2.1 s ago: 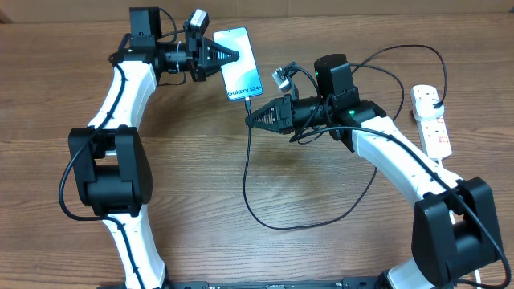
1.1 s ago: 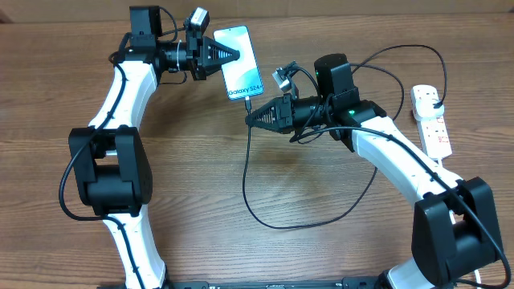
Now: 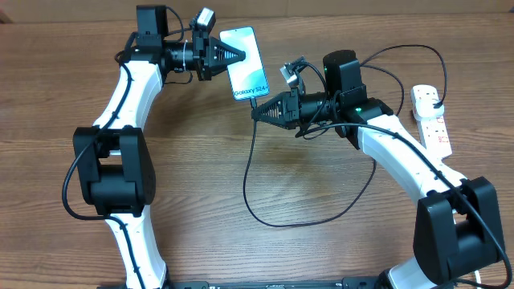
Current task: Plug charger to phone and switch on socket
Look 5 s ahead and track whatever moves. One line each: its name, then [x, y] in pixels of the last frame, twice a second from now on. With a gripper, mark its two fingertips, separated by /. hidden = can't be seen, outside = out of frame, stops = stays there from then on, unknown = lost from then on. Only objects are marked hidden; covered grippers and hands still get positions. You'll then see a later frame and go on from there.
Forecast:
Galaxy smartphone: [244, 63] [246, 64] [251, 64] [253, 65] [255, 66] [258, 75] [250, 97] [246, 118] [251, 124] [255, 128] [255, 128]
black charging cable: [345, 132] [345, 132] [346, 132] [346, 133] [346, 133] [347, 136] [345, 141] [345, 145] stops
robot's left gripper: [245, 56]/[245, 55] [248, 56]/[248, 56] [252, 57]/[252, 57] [255, 58]/[255, 57] [255, 58]/[255, 57] [259, 61]/[259, 61] [248, 99]/[248, 99] [246, 122]/[246, 122] [239, 124]/[252, 116] [221, 120]/[237, 114] [207, 72]/[226, 67]
robot's right gripper: [256, 114]/[256, 114] [256, 113]/[256, 113] [260, 113]/[260, 113] [265, 111]/[265, 111] [266, 111]/[266, 112] [273, 96]/[282, 105] [284, 102]/[298, 113] [287, 111]/[302, 122] [288, 111]/[304, 122] [293, 118]/[308, 127] [330, 104]/[331, 104]

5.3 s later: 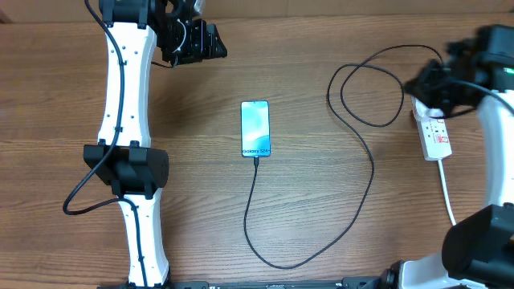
robot's right gripper: [409, 90]/[409, 90] [479, 107]/[479, 107] [462, 118]/[462, 118] [453, 116]/[453, 116] [451, 114]/[451, 114] [445, 117]/[445, 117] [442, 120]/[442, 120] stops

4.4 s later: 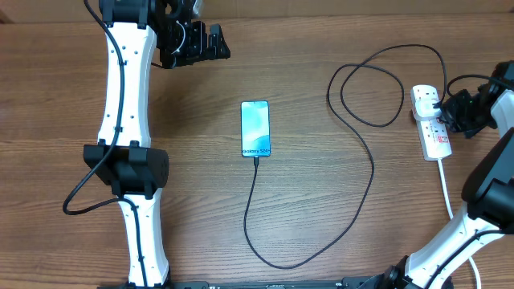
robot's right gripper: [440, 121]/[440, 121] [440, 121]/[440, 121] [440, 121]/[440, 121] [438, 122]/[438, 122] [404, 127]/[404, 127] [438, 116]/[438, 116] [472, 88]/[473, 89] [413, 102]/[437, 113] [402, 144]/[444, 158] [409, 137]/[454, 149] [391, 125]/[443, 118]

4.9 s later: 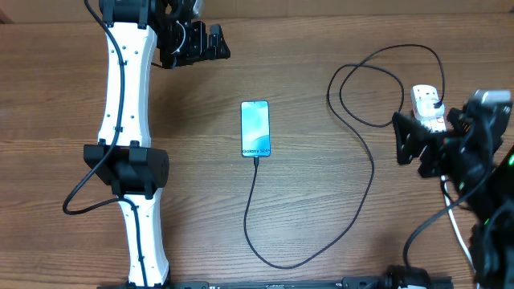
robot's left gripper: [194, 61]/[228, 53] [194, 61]/[228, 53] [194, 61]/[228, 53] [194, 61]/[228, 53] [194, 61]/[228, 53] [194, 61]/[228, 53] [164, 40]/[207, 38] [134, 80]/[182, 81] [126, 143]/[172, 140] [128, 163]/[173, 160] [130, 171]/[173, 168]
robot's right gripper: [397, 120]/[448, 115] [371, 144]/[418, 133] [359, 164]/[402, 152] [347, 174]/[386, 161] stops

